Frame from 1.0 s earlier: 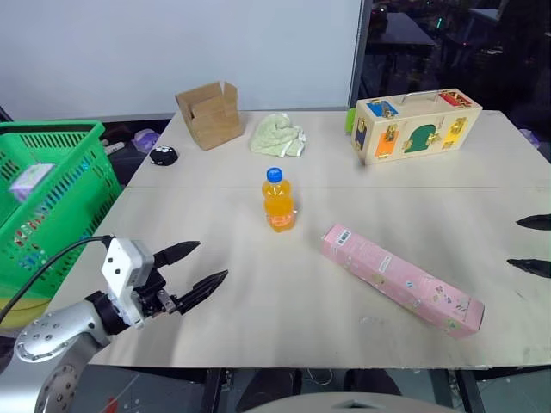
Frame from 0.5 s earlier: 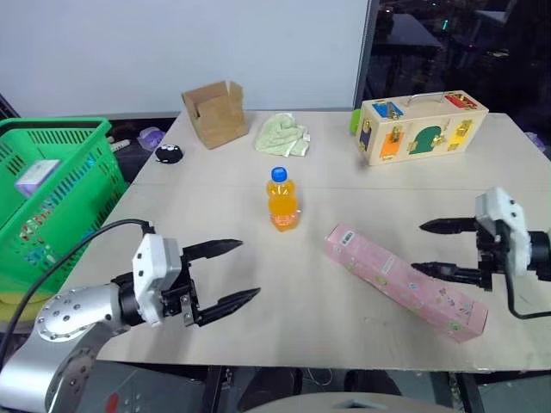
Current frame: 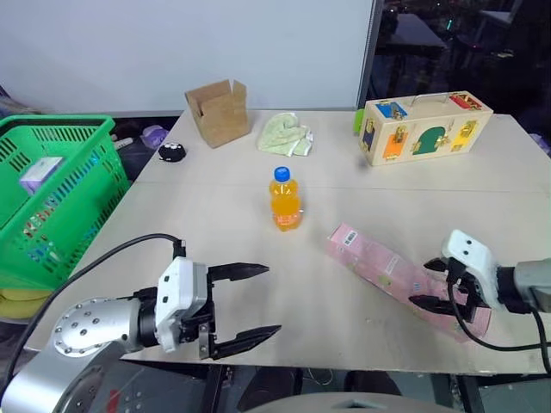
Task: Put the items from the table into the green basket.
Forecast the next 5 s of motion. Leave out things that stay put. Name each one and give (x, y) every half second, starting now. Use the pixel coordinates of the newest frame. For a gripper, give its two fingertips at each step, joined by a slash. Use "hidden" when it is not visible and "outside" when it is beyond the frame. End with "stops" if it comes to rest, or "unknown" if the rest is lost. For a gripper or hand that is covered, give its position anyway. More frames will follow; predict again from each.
long pink package: (409, 283) (398, 276) (373, 247) (312, 237) (289, 232) (158, 239) (88, 215) (47, 190) (7, 165) (4, 185) hidden
orange drink bottle with blue cap: (285, 200) (281, 201) (283, 200) hidden hidden (322, 196) (325, 195) (306, 195) (287, 194) (271, 197) (261, 198)
left gripper: (269, 268)/(282, 326) (275, 256)/(290, 309) (280, 243)/(301, 267) (301, 234)/(332, 250) (282, 231)/(309, 237) (175, 245)/(203, 241) outside outside outside (144, 171)/(183, 178) (239, 202)/(263, 216)
right gripper: (423, 265)/(408, 298) (411, 277)/(397, 301) (385, 261)/(369, 279) (346, 266)/(329, 291) (331, 256)/(314, 294) (275, 226)/(274, 273) (248, 178)/(236, 223) (236, 135)/(210, 175) (224, 93)/(184, 127) (276, 144)/(252, 183) (338, 183)/(320, 219)

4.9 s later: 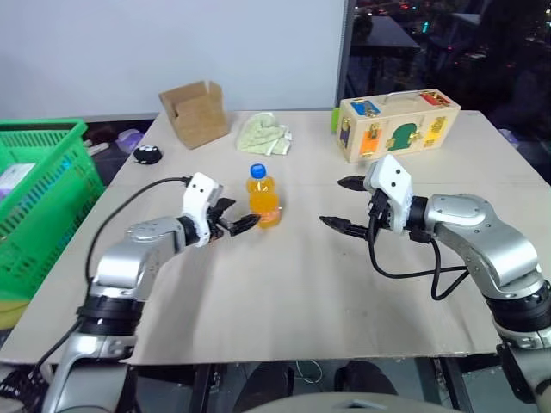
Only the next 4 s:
orange drink bottle with blue cap: (263, 198) (253, 200) (163, 166) hidden hidden hidden hidden hidden hidden
left gripper: (236, 201)/(261, 217) (251, 202)/(274, 212) (165, 167)/(201, 173) outside outside outside outside (192, 187)/(229, 197) (198, 192)/(233, 202)
right gripper: (337, 182)/(319, 218) (343, 189)/(323, 224) (291, 189)/(275, 222) (234, 186)/(224, 230) (217, 171)/(202, 215) (215, 157)/(195, 200) (268, 161)/(244, 195) (335, 168)/(306, 194) (377, 183)/(347, 204)

